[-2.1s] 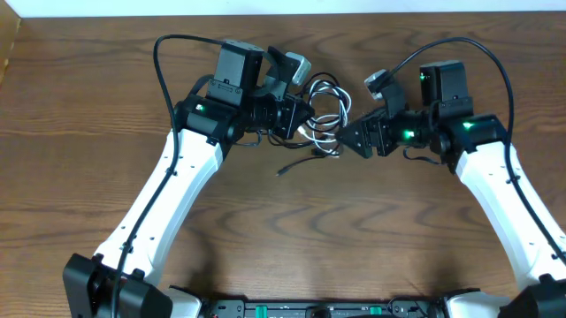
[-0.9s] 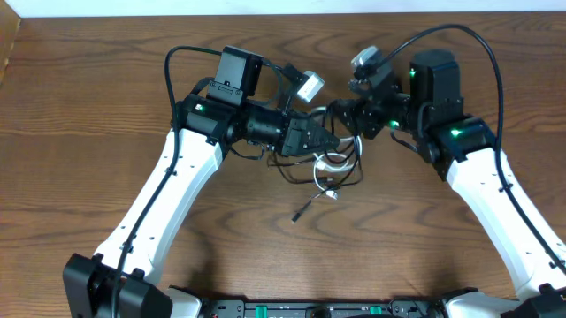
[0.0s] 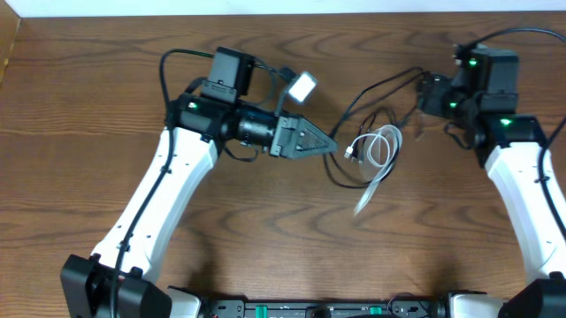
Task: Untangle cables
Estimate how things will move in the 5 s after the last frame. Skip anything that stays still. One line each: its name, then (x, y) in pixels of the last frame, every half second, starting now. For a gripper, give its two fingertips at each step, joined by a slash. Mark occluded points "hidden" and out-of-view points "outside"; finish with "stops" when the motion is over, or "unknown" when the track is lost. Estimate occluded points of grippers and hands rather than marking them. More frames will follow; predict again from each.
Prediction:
white cable: (377, 156) (306, 174) (321, 160) (335, 147) (350, 133) (386, 144) (396, 102) (439, 80) (483, 73) (471, 81) (423, 97)
black USB cable: (366, 141) (315, 155) (302, 137) (289, 119) (276, 101) (267, 110) (272, 116) (264, 124) (263, 131) (277, 136) (301, 140)
black cable: (375, 131) (317, 154) (304, 135) (291, 116) (279, 97) (262, 106) (261, 113) (255, 119) (254, 121) (262, 128) (277, 138)
robot's left gripper: (333, 145)/(333, 145) (310, 127)/(311, 127) (313, 97)/(314, 97) (313, 89)/(313, 89) (233, 57)/(233, 57) (204, 53)/(204, 52) (211, 76)/(211, 75) (214, 107)/(215, 106) (188, 113)/(190, 112) (245, 106)/(247, 106) (257, 117)/(277, 115)
robot's right gripper: (425, 84)/(450, 90) (418, 88)/(444, 88) (351, 135)/(371, 128) (336, 142)/(351, 138) (402, 137)/(421, 139) (444, 145)/(444, 145) (426, 82)/(426, 82) outside outside (471, 42)/(471, 42) (468, 46)/(468, 46)

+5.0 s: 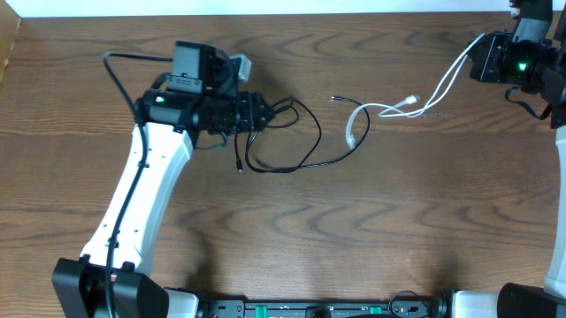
white cable: (423, 97) (466, 80) (510, 62) (554, 44) (543, 57) stops
black USB cable: (301, 140) (301, 140) (301, 140) (301, 140) (301, 140) (300, 138) (299, 133) (299, 133) (297, 131) (285, 123) (264, 116)
black cable: (277, 138) (277, 138) (277, 138) (277, 138) (277, 138) (277, 138) (277, 138) (277, 138) (277, 136) (279, 128) (285, 129)
robot's left gripper: (257, 117)/(277, 115) (255, 120)/(292, 120) (247, 114)/(287, 117) (247, 117)/(286, 120) (246, 117)/(286, 120) (234, 132)/(273, 138) (207, 156)/(238, 158) (226, 149)/(246, 152) (248, 147)/(250, 148) (240, 114)/(242, 114) (221, 105)/(222, 104)
robot's right gripper: (468, 46)/(468, 46) (496, 23)/(496, 23) outside outside outside (503, 33)/(531, 55) (373, 72)/(406, 74) (370, 79)/(405, 79) (372, 81)/(407, 80) (344, 92)/(371, 86) (286, 98)/(306, 88)

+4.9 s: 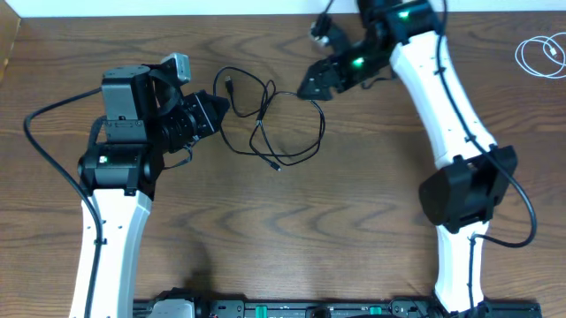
black USB cable: (265, 115) (258, 121) (251, 126) (250, 139) (239, 154) (229, 163) (236, 160) (251, 155) (266, 144) (274, 135) (273, 140)
black cable: (285, 129) (287, 127) (288, 125) (400, 88) (473, 100) hidden (562, 153) (563, 156) (563, 141) stops
robot's left gripper: (225, 102)/(227, 102) (204, 121)/(205, 120) (192, 128)/(193, 127) (171, 133)/(172, 132) (160, 137)/(162, 136) (140, 139)/(141, 138) (157, 137)/(159, 136) (195, 131)/(196, 130) (228, 101)/(230, 100) (246, 79)/(247, 78) (237, 80)/(237, 78)
robot's right gripper: (297, 95)/(319, 84) (251, 123)/(272, 118) (285, 115)/(285, 115) (454, 26)/(454, 26) outside outside outside outside outside (387, 49)/(404, 46) (281, 88)/(294, 77)

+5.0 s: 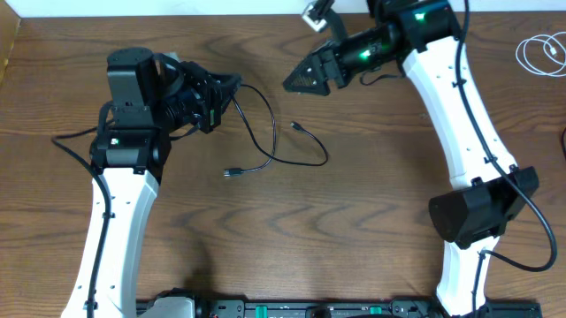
black USB cable: (273, 140) (272, 141) (291, 124) (317, 109) (389, 114) (461, 119) (506, 112) (508, 107) stops
robot's left gripper: (238, 79)/(238, 78) (229, 80)/(229, 78) (229, 82)/(229, 76) (223, 97)/(227, 65) (219, 105)/(234, 82) (218, 105)/(235, 82) (218, 105)/(235, 82) (216, 109)/(238, 78) stops
robot's right gripper: (283, 87)/(297, 75) (238, 117)/(247, 105) (236, 113)/(236, 113) (338, 45)/(338, 45) (557, 1)/(557, 1) (560, 35)/(560, 35) (516, 47)/(557, 70) (484, 43)/(544, 50) (482, 95)/(552, 88) (460, 65)/(538, 41) (426, 144)/(484, 132)

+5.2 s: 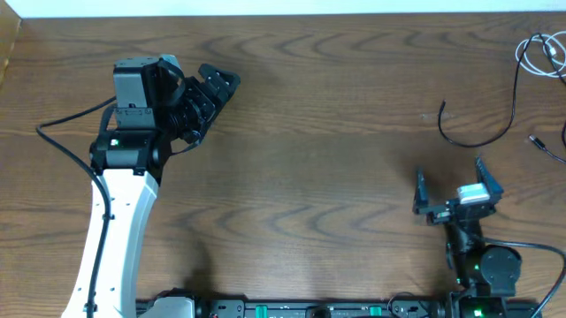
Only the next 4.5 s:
robot's left gripper: (215, 110)/(238, 78) (215, 109)/(238, 78) (215, 110)/(238, 78) (215, 109)/(238, 78) (186, 129)/(211, 97) (141, 145)/(188, 133) (150, 167)/(198, 163) (163, 181)/(209, 179) stops
robot's right gripper: (417, 171)/(470, 160) (415, 182)/(466, 173) stops

